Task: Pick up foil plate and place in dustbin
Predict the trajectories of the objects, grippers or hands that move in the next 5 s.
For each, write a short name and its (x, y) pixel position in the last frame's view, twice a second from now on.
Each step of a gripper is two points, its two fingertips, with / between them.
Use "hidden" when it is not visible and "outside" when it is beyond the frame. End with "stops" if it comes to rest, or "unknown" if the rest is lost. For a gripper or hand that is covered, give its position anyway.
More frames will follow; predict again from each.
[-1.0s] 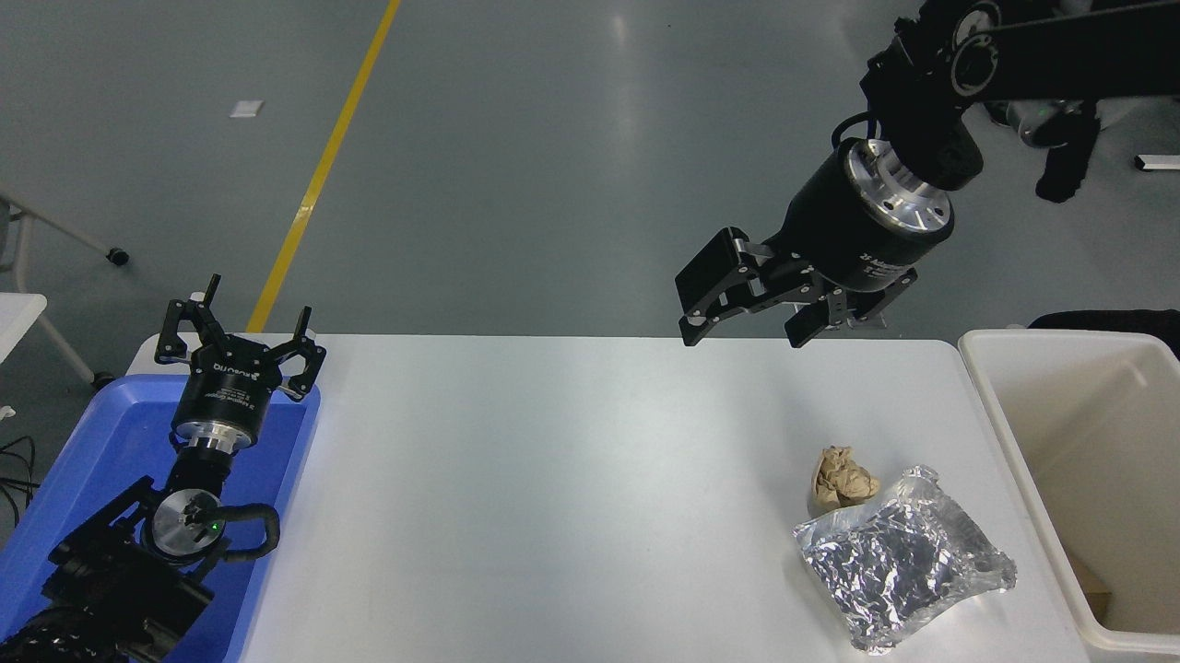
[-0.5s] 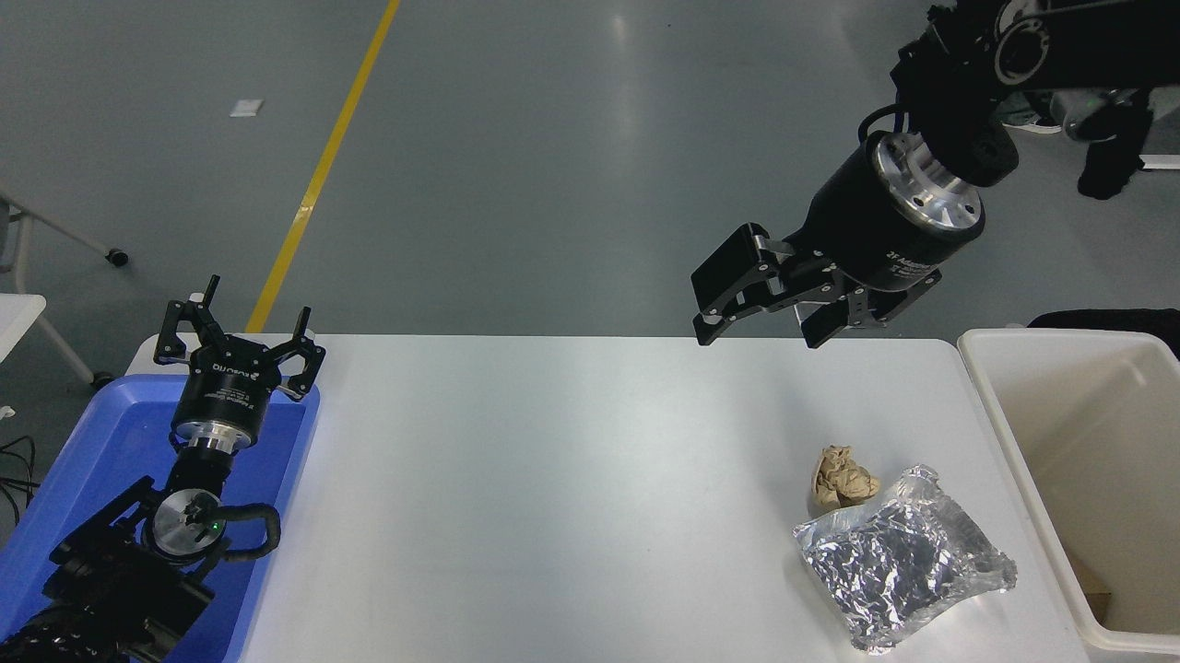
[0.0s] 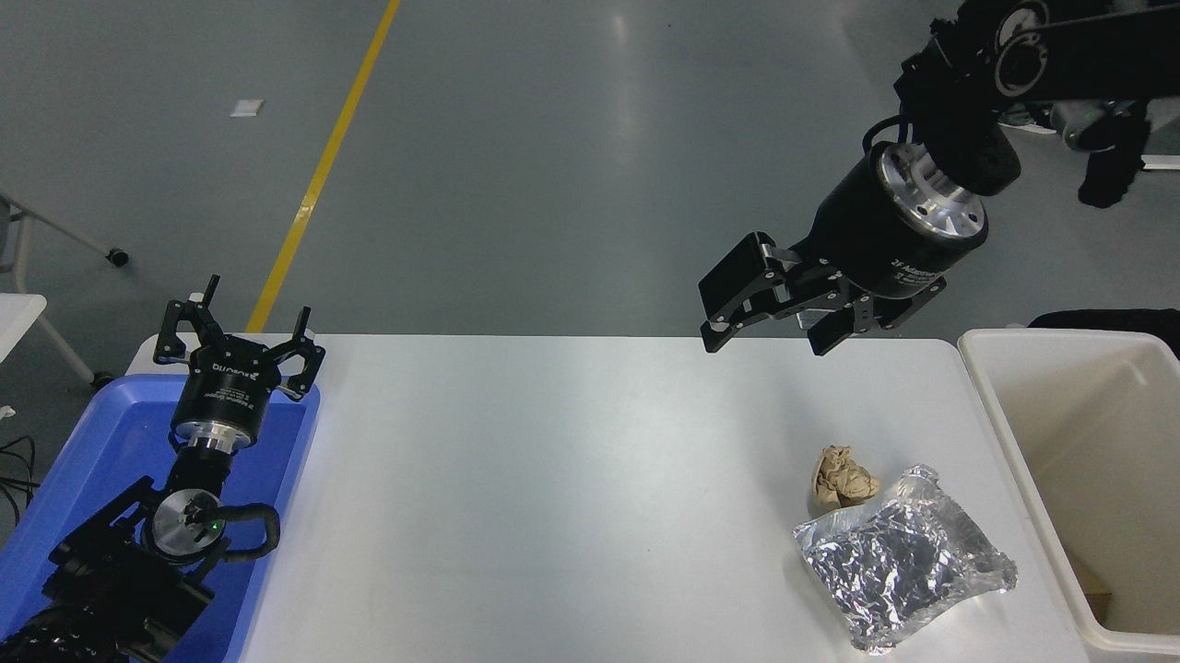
crumpled foil plate: (903, 558) (903, 558) (903, 558) (903, 558) (901, 555) (901, 531) (972, 483) (1008, 403) (1034, 359) (1113, 304) (1153, 317)
crumpled brown paper ball: (844, 479) (844, 479) (844, 479) (844, 479) (843, 473) (839, 449) stops
robot's right gripper: (715, 339)/(814, 343) (785, 398)/(878, 396) (868, 464)/(945, 459) (920, 521)/(991, 511) (972, 532)/(979, 531) (963, 526)/(963, 526) (1060, 466)/(1060, 466) (1133, 364)/(1133, 364) (1162, 320)/(1162, 320) outside outside

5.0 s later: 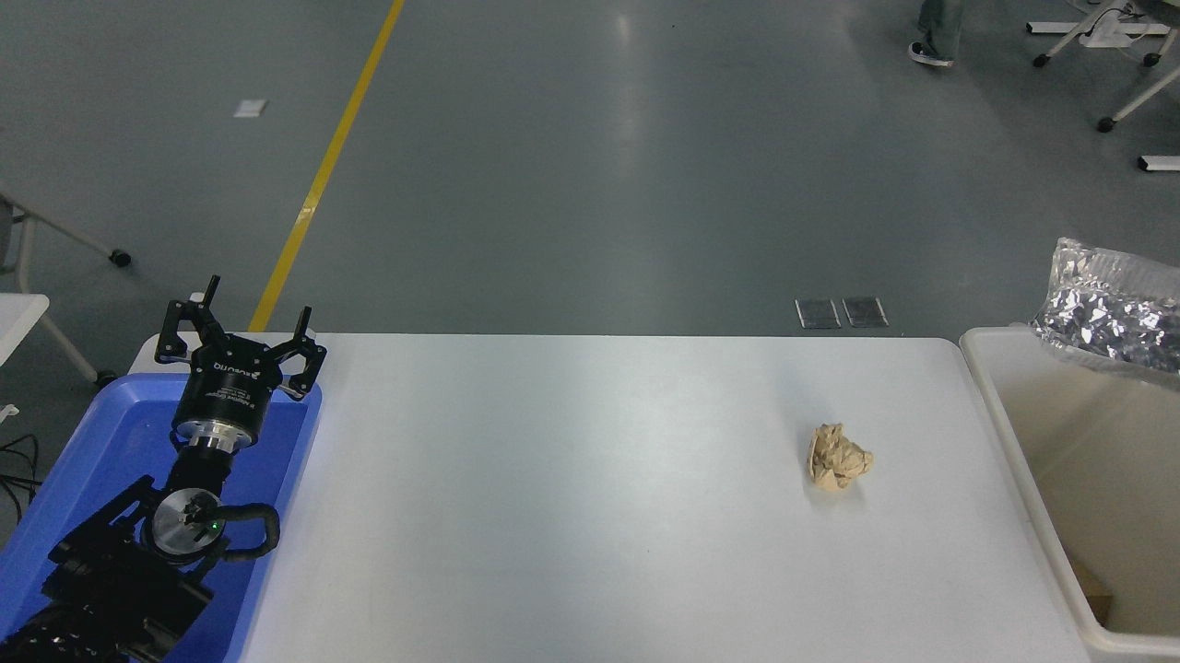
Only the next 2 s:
crumpled foil plate: (1154, 317) (1140, 423) (1103, 478) hidden hidden
robot's right gripper: outside outside outside (1138, 403)/outside (951, 325)/(1036, 353)

